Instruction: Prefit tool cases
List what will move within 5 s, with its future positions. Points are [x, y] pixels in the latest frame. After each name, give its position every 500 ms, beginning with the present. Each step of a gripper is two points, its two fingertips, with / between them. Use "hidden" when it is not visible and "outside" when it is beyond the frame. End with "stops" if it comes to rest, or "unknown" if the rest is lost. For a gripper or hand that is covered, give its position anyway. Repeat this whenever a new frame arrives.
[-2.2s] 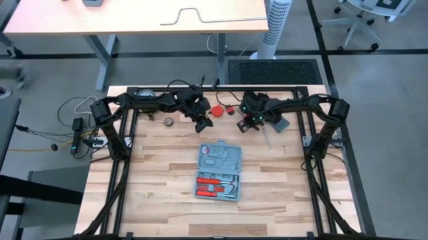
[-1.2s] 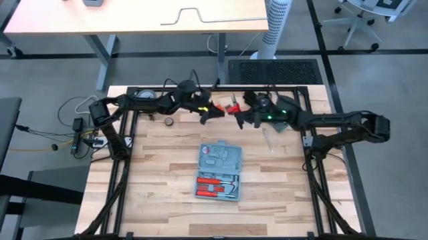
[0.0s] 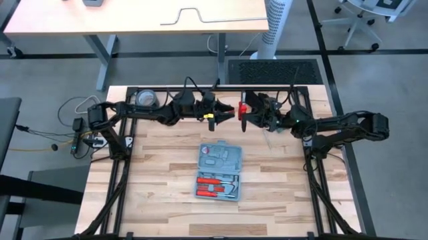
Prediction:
red and black pliers: [243, 111] [234, 115] [231, 115] [228, 114] [220, 122] [214, 142] [212, 150] [214, 157] [218, 167] [217, 164] [214, 161]
left gripper: [235, 116]/[235, 108] [233, 117]/[233, 107] [233, 119]/[233, 111] [231, 117]/[231, 113] [219, 126]/[221, 122] [211, 146]/[213, 141] [208, 153]/[210, 149] [212, 159]/[213, 154] [215, 169]/[216, 164] [215, 166]/[215, 161] [212, 163]/[213, 158]
right gripper: [241, 117]/[241, 115] [232, 121]/[232, 118] [229, 120]/[229, 117] [228, 118]/[229, 115] [237, 115]/[237, 112] [237, 131]/[238, 127] [237, 139]/[238, 136] [240, 136]/[241, 133] [241, 140]/[242, 137] [241, 142]/[241, 139] [242, 151]/[243, 147]

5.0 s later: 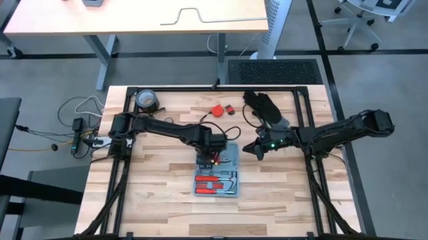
left gripper: [212, 163]/[213, 158] [210, 159]/[213, 152] [205, 153]/[207, 147] [205, 151]/[207, 147] [204, 154]/[206, 151] [203, 158]/[205, 154] [206, 148]/[208, 144] [209, 130]/[210, 125] stops
right gripper: [242, 151]/[243, 147] [233, 162]/[234, 158] [223, 162]/[222, 159] [222, 163]/[220, 159] [219, 164]/[218, 161] [220, 161]/[219, 158] [222, 145]/[222, 143] [227, 132]/[227, 130] [232, 132]/[232, 130] [241, 112]/[240, 109] [235, 117]/[235, 115]

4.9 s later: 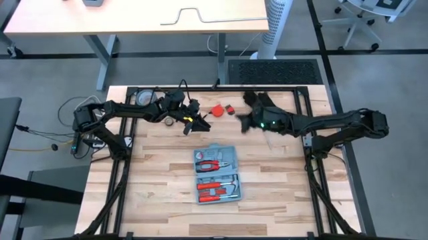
right gripper: [235, 117]/[235, 115] [231, 116]/[231, 114] [229, 123]/[229, 121] stops

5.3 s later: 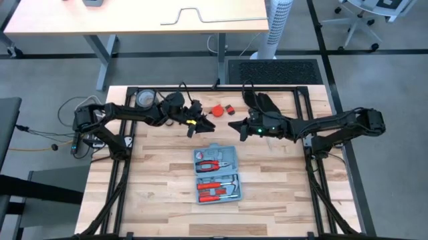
red tape measure: [217, 111] [217, 111] [217, 111] [217, 111] [217, 111] [217, 111] [217, 111] [217, 111] [217, 111] [217, 111] [207, 116]
hex key set in red holder: [230, 110] [230, 110] [230, 110] [230, 110] [230, 110] [230, 110] [230, 110] [230, 110] hidden hidden [223, 117]
left gripper: [214, 131]/[215, 126] [215, 133]/[216, 128] [216, 135]/[217, 130] [217, 137]/[218, 133] [217, 137]/[218, 132] [215, 129]/[215, 124] [213, 122]/[212, 116] [210, 115]/[211, 109] [208, 114]/[209, 108] [206, 115]/[208, 109] [202, 117]/[206, 113]
right gripper: [227, 125]/[228, 123] [228, 128]/[228, 126] [228, 131]/[228, 129] [228, 135]/[228, 133] [228, 135]/[228, 133] [240, 126]/[240, 124] [239, 124]/[239, 122] [231, 116]/[230, 113] [229, 113]/[227, 110] [228, 113]/[226, 108] [226, 117]/[223, 112]

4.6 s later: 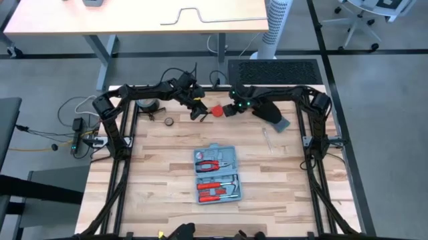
red tape measure: [217, 111] [204, 118] [200, 121] [200, 121] [200, 121] hidden hidden hidden hidden hidden hidden
left gripper: [205, 115]/[207, 109] [201, 117]/[205, 114] [198, 122]/[203, 117] [207, 126]/[209, 121] [215, 129]/[216, 124] [217, 132]/[217, 126] stops
right gripper: [228, 113]/[225, 108] [225, 118]/[222, 113] [228, 122]/[226, 118] [231, 123]/[229, 120] [231, 126]/[230, 123] [225, 137]/[225, 135] [231, 119]/[231, 115] [244, 102]/[243, 98] stops

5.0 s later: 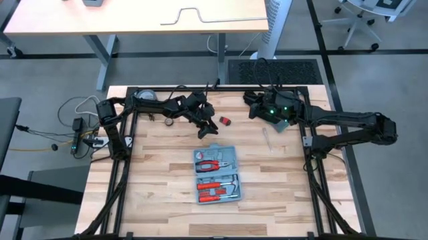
hex key set in red holder: [225, 121] [225, 121] [225, 121] [225, 121] [225, 121] [225, 121] hidden hidden hidden [223, 131] hidden
left gripper: [217, 134]/[218, 129] [217, 134]/[218, 129] [218, 133]/[219, 127] [219, 131]/[219, 126] [216, 131]/[216, 126] [213, 131]/[213, 127] [210, 134]/[211, 129] [208, 135]/[209, 131] [208, 136]/[209, 131] [208, 136]/[209, 131] [204, 135]/[206, 131]
right gripper: [244, 101]/[244, 96] [244, 101]/[244, 96] [241, 108]/[241, 103] [238, 115]/[236, 111] [233, 119]/[231, 114] [228, 123]/[225, 117] [225, 124]/[222, 120] [224, 126]/[220, 123] [224, 129]/[221, 126] [225, 133]/[221, 129] [223, 135]/[220, 132]

